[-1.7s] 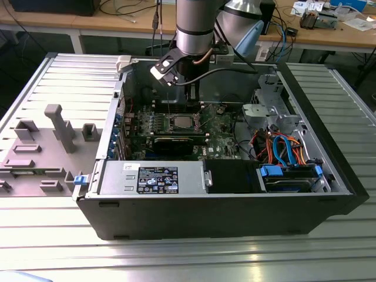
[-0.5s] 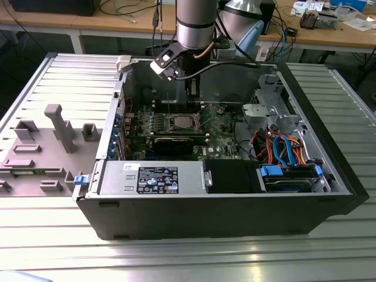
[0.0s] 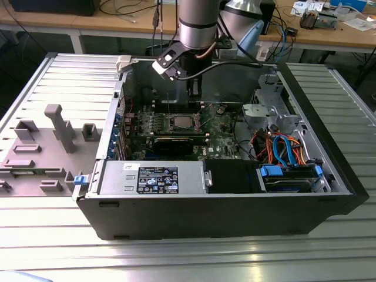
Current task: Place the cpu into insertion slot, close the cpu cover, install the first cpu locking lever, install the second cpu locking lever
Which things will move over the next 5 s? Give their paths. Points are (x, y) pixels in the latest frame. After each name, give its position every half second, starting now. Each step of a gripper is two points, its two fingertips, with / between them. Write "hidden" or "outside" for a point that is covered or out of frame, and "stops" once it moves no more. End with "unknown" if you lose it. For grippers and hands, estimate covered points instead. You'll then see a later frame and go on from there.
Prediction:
gripper: (191, 107)/(191, 107) (192, 107)/(192, 107) (192, 104)/(192, 104) (193, 103)/(193, 103) (193, 103)/(193, 103) (193, 103)/(193, 103) (195, 103)/(194, 103) stops

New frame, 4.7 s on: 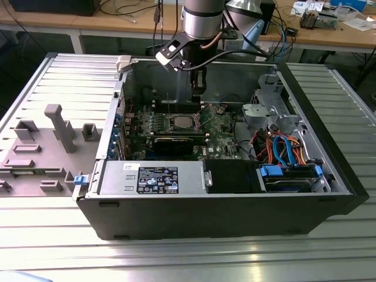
gripper: (195, 102)/(195, 102) (198, 102)/(198, 102) (201, 103)/(201, 103) (202, 103)/(202, 103) (202, 103)/(202, 103) (202, 103)/(202, 103) (207, 104)/(207, 104) (209, 104)/(209, 104) stops

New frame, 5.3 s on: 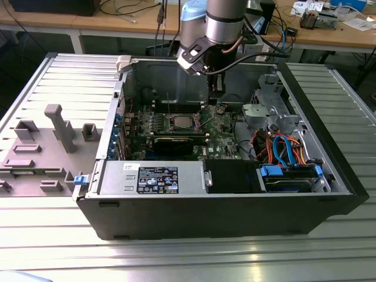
gripper: (211, 104)/(211, 104) (212, 104)/(212, 104) (214, 104)/(214, 104) (215, 104)/(215, 104) (215, 104)/(215, 104) (216, 104)/(216, 104) (217, 104)/(217, 104) stops

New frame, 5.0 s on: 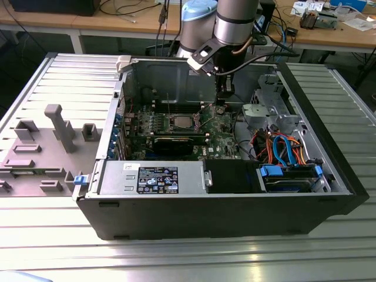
gripper: (219, 105)/(219, 104) (219, 105)/(219, 105) (219, 106)/(219, 106) (221, 109)/(221, 109) (219, 111)/(219, 111) (218, 111)/(218, 111) (217, 111)/(217, 111) (216, 111)/(216, 111) stops

